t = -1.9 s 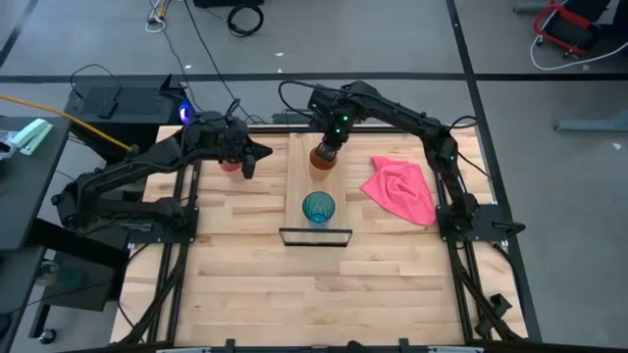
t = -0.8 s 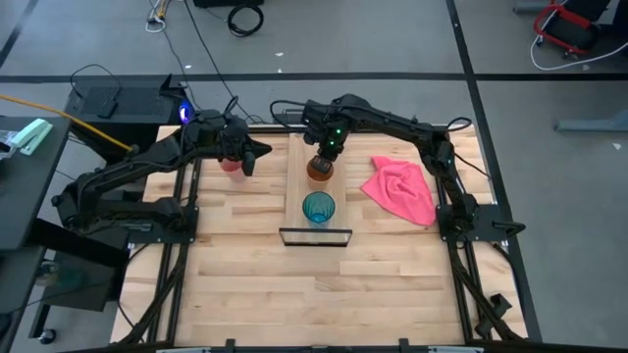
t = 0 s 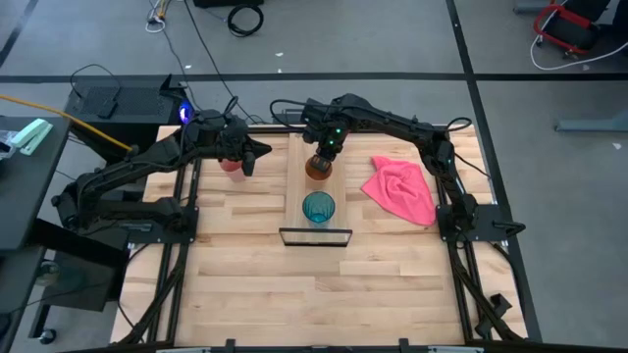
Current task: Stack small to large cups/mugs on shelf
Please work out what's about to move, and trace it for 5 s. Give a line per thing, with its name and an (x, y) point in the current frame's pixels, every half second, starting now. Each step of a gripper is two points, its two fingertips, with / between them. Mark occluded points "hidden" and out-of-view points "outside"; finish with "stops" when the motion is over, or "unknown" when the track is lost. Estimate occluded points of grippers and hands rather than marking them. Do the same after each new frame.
pink plastic cup: (233, 167) (233, 167) (233, 167) (233, 167) (233, 167) (233, 167) (233, 167) (233, 167) (233, 167) (233, 167) (245, 152)
robot's left gripper: (271, 147)/(272, 149) (271, 147)/(272, 149) (271, 147)/(272, 149) (271, 147)/(272, 149) (260, 138)/(262, 140) (222, 151)/(226, 152) (218, 157)/(223, 158) (220, 155)/(225, 156) (220, 158)/(225, 158) (221, 159)/(224, 160) (231, 155)/(231, 155)
robot's right gripper: (322, 161)/(323, 159) (322, 161)/(324, 159) (326, 160)/(328, 157) (326, 160)/(328, 157) (332, 150)/(333, 148) (347, 131)/(348, 128) (350, 129)/(351, 125) stops

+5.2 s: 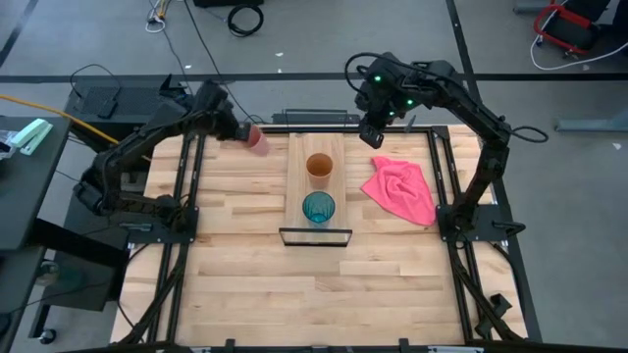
pink plastic cup: (255, 140) (266, 114) (293, 114) (309, 124) (316, 139) (318, 142) stops
robot's left gripper: (242, 137)/(242, 137) (251, 110)/(251, 111) (280, 102)/(280, 102) (301, 115)/(301, 115) (309, 129)/(309, 129) (309, 131)/(309, 131) (309, 131)/(310, 131) (311, 134)/(311, 134) (309, 134)/(312, 136) (308, 132)/(312, 135) (299, 120)/(302, 123)
robot's right gripper: (358, 130)/(359, 126) (371, 134)/(372, 131) (387, 159)/(389, 157) (374, 168)/(375, 167) stops

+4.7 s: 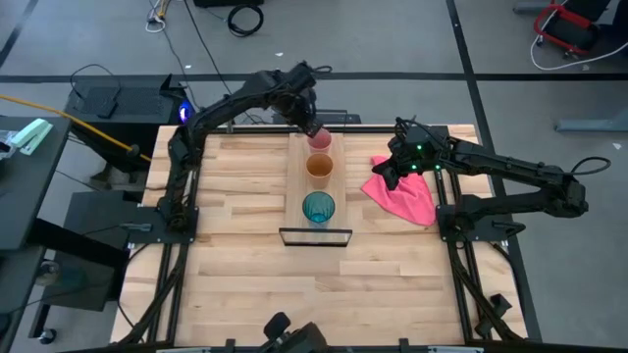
robot's left gripper: (306, 127)/(310, 129) (291, 114)/(294, 117) (263, 98)/(266, 101) (233, 100)/(236, 103) (207, 82)/(207, 87) (166, 92)/(165, 98) (131, 108)/(131, 112) (151, 153)/(149, 159) (142, 166)/(140, 172) (182, 171)/(179, 177) (209, 177)/(207, 182)
robot's right gripper: (371, 170)/(373, 169) (370, 175)/(372, 173) (383, 155)/(383, 153) (418, 139)/(417, 136) (447, 143)/(446, 140) (469, 149)/(468, 146) (457, 156)/(456, 154) (449, 154)/(446, 152) (498, 155)/(494, 152) (470, 147)/(467, 144) (444, 159)/(441, 156)

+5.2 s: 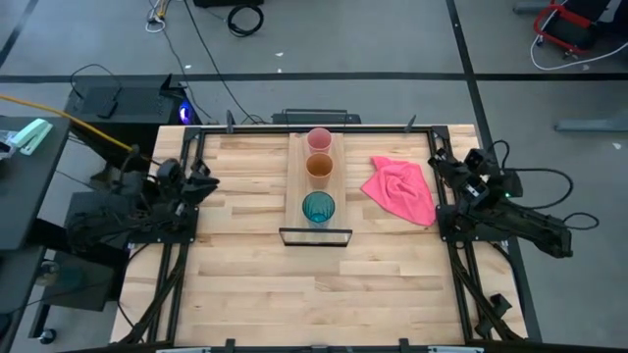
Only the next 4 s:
robot's left gripper: (218, 180)/(216, 185) (231, 187)/(229, 191) (239, 192)/(238, 196) (245, 188)/(246, 192) stops
robot's right gripper: (439, 161)/(436, 159) (426, 166)/(423, 164) (410, 172)/(409, 169) (391, 182)/(391, 179) stops

